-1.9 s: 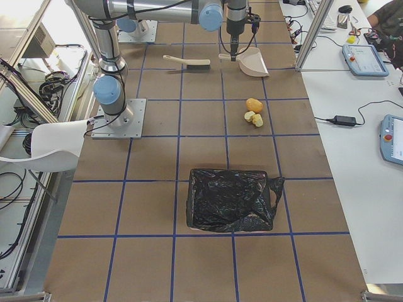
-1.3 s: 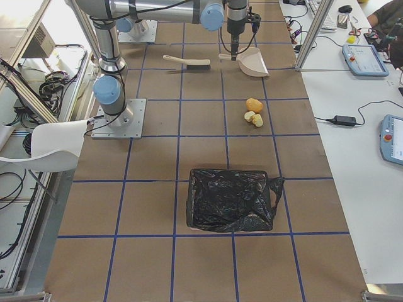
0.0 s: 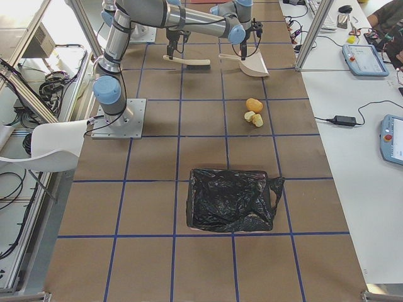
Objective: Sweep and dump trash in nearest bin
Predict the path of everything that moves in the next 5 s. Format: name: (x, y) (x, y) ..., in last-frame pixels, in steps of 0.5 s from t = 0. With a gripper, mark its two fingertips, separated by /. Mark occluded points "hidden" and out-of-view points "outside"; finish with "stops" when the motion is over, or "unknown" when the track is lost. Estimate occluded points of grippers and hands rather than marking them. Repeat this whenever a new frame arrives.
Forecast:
beige dustpan: (251, 62) (251, 62) (251, 62) (251, 62) (251, 62) (251, 62) (251, 62) (251, 60) (242, 70) (229, 84) (224, 103)
beige hand brush: (191, 62) (191, 62) (191, 62) (191, 60) (190, 59) (191, 51) (194, 34) hidden hidden (246, 8) (245, 20)
robot's left gripper: (176, 50)/(172, 60) (175, 54)/(172, 62) (175, 55)/(171, 63) (174, 57)/(172, 61) (173, 57)/(172, 59) (169, 47)/(169, 49) (173, 32)/(172, 34) (189, 8)/(189, 10) outside/(211, 1) (220, 3)/(221, 4) (218, 12)/(218, 13)
robot's right gripper: (242, 49)/(243, 60) (239, 53)/(240, 64) (236, 52)/(238, 63) (233, 52)/(235, 63) (231, 54)/(232, 64) (230, 55)/(230, 62) (230, 57)/(230, 61) (232, 54)/(232, 58) (222, 60)/(223, 64) (203, 78)/(205, 83) (188, 104)/(190, 110)

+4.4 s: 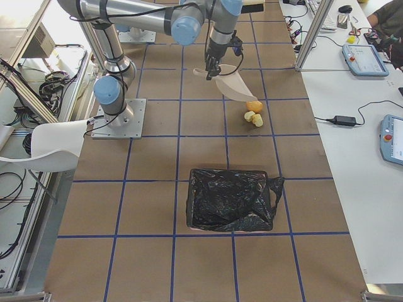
beige dustpan: (230, 82) (224, 101) (219, 119) (219, 129) (224, 134) (229, 139) (233, 141) (235, 139) (236, 138) stops
beige hand brush: (246, 7) (245, 18) (245, 30) (246, 46) (249, 66) (252, 86) (251, 99) (246, 108) (238, 116) (231, 120) (228, 100)
orange-brown potato: (254, 105) (254, 105) (254, 105) (254, 105) (254, 105) (254, 105) (251, 109) (244, 116) (236, 124) (228, 131) (230, 131)
pale yellow food chunk: (249, 116) (249, 116) (249, 116) (249, 116) (249, 116) (249, 116) (247, 120) (243, 126) (240, 132) (237, 138) (239, 139)
yellow-orange food chunk: (258, 120) (258, 120) (258, 120) (258, 120) (258, 120) (258, 120) (256, 122) (253, 126) (248, 130) (244, 134) (247, 135)
robot's left gripper: (220, 2)/(221, 4) (218, 10)/(218, 12) (221, 22)/(220, 24) (229, 36)/(228, 38) (237, 59)/(236, 61) (236, 78)/(235, 80) (233, 86)/(232, 88) (230, 101)/(228, 103) (219, 109)/(217, 111) (213, 105)/(210, 107) (209, 97)/(206, 99)
robot's right gripper: (206, 75)/(208, 80) (189, 102)/(191, 107) (188, 121)/(190, 127) (192, 129)/(194, 135) (197, 135)/(200, 140) (205, 143)/(209, 148) (209, 147)/(213, 151) (212, 144)/(217, 148) (213, 142)/(218, 146) (214, 141)/(219, 145) (216, 140)/(220, 144)

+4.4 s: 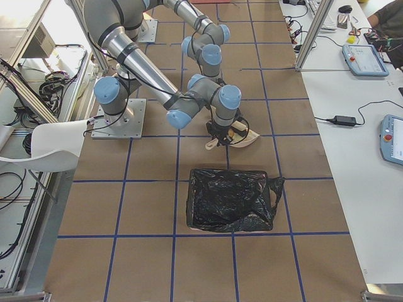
beige dustpan: (237, 137) (239, 137) (241, 137) (243, 138) (245, 133) (235, 142) (220, 158) (205, 175) (193, 190) (191, 195) (189, 200)
beige hand brush: (232, 123) (229, 102) (225, 82) (222, 61) (210, 52) (203, 58) (203, 60) (203, 62) stops
orange-brown potato: (228, 131) (230, 131) (232, 131) (234, 131) (231, 130) (223, 133) (211, 147) (198, 162) (188, 175) (190, 177) (193, 179)
pale yellow food chunk: (237, 138) (238, 139) (240, 140) (242, 141) (244, 141) (233, 153) (217, 170) (200, 187) (187, 202) (185, 206) (184, 210)
yellow-orange food chunk: (244, 134) (246, 135) (249, 136) (252, 137) (255, 136) (245, 148) (230, 166) (215, 185) (202, 201) (201, 205) (200, 208)
robot's left gripper: (213, 106)/(210, 108) (209, 98)/(207, 100) (209, 76)/(206, 78) (203, 51)/(201, 53) (190, 45)/(190, 47) (185, 55)/(184, 57) (186, 57)/(186, 59) (186, 60)/(185, 62) (186, 59)/(185, 63) (187, 58)/(187, 62) (201, 44)/(200, 51)
robot's right gripper: (214, 141)/(219, 145) (215, 140)/(220, 144) (216, 141)/(221, 146) (215, 144)/(219, 149) (214, 143)/(218, 149) (201, 149)/(203, 155) (171, 164)/(172, 172) (159, 178)/(159, 187) (151, 185)/(151, 194) (145, 190)/(145, 199) (143, 192)/(143, 201)

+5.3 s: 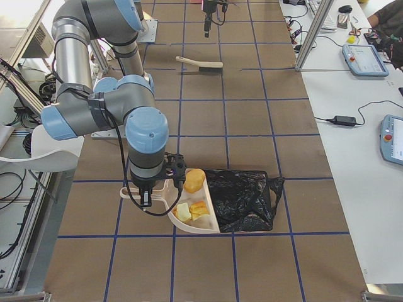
beige dustpan: (188, 202) (188, 207) (188, 211) (192, 209) (198, 204) (214, 189) (232, 150) (250, 110) (259, 82) (257, 66) (256, 62)
orange-brown potato: (194, 181) (216, 191) (238, 202) (242, 204) stops
pale yellow food chunk: (183, 212) (185, 216) (187, 219) hidden hidden (204, 213) stops
yellow-orange food chunk: (199, 210) (202, 212) (204, 214) (211, 209) (219, 202) hidden hidden hidden (223, 198) stops
robot's left gripper: (209, 32)/(207, 38) (218, 5)/(216, 11) outside outside stops
robot's right gripper: (145, 193)/(145, 203) (149, 201)/(150, 211) (150, 203)/(151, 213) (155, 200)/(157, 210) (157, 203)/(160, 212) (179, 186)/(182, 195) (202, 145)/(204, 152) (228, 99)/(229, 105) (238, 67)/(238, 71) (236, 54)/(236, 59) (234, 57)/(235, 61)

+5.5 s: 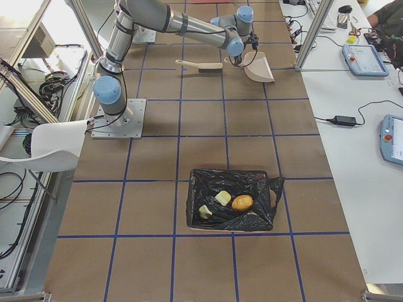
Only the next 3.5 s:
robot's right gripper: (235, 62)/(236, 66) (235, 63)/(236, 67) (236, 60)/(237, 64) (236, 60)/(237, 64) (237, 58)/(238, 64) (243, 52)/(245, 64) (247, 50)/(247, 63) (231, 46)/(228, 59)

